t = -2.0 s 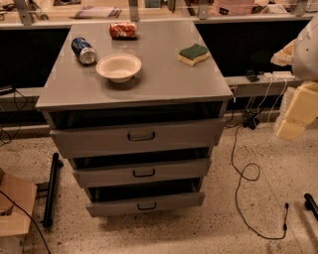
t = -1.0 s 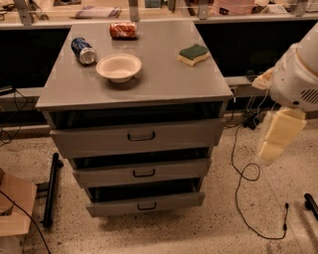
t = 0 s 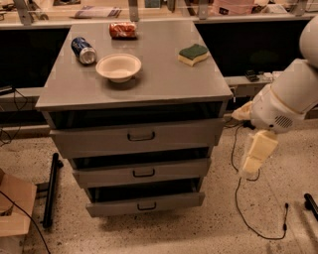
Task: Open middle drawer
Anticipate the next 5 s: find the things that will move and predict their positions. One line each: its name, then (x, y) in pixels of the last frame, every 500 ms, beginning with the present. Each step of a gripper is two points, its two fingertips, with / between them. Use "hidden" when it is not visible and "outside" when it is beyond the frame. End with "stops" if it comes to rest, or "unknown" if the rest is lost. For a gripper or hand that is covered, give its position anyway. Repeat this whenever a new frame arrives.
robot gripper: (232, 115)/(244, 175) (221, 130)/(234, 187) (213, 142)/(221, 194) (209, 147)/(213, 197) (209, 147)/(211, 196) (198, 156)/(194, 201) (190, 161)/(182, 201) (188, 157)/(180, 195) (188, 155)/(180, 192) (188, 155)/(180, 190) (187, 159)/(181, 184)

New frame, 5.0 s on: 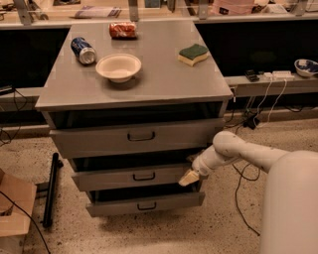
gray drawer with black handle: (142, 170) (142, 174) (143, 175) (143, 175) (143, 175) (143, 176) (143, 178) (143, 180) (144, 182) stops
robot gripper: (187, 159)/(181, 184) (185, 165)/(182, 181) (184, 167)/(183, 180) (184, 166)/(182, 183) (185, 164)/(181, 191) (186, 164)/(181, 196) (186, 171)/(182, 194) (187, 177)/(183, 195) (187, 181)/(185, 197) (187, 181)/(185, 199) (187, 182)/(184, 203)

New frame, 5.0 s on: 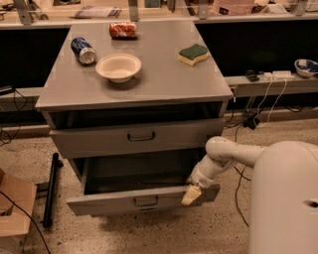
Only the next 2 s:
gray drawer with black handle: (144, 184) (144, 185) (144, 186) (144, 188) (144, 193)
robot gripper: (187, 182)/(184, 203) (188, 184)/(187, 208) (190, 186)/(189, 212) (191, 191)/(192, 215) (191, 199)/(193, 216)

